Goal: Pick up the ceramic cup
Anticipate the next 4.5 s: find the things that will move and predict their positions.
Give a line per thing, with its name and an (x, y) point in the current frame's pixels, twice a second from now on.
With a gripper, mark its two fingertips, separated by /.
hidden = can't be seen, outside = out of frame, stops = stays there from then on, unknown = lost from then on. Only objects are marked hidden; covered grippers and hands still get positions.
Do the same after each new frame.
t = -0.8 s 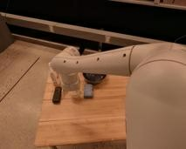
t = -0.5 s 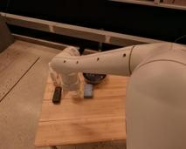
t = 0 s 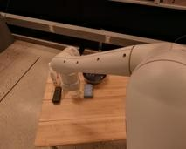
robot's right gripper: (64, 98)/(82, 96) (64, 98)/(82, 96) (64, 98)/(82, 96) (64, 93)/(82, 91) (63, 81)/(81, 77) (66, 81)/(84, 78) (71, 80)/(88, 79) (72, 86)/(87, 85) (71, 89)/(87, 88) (75, 94)/(82, 93)

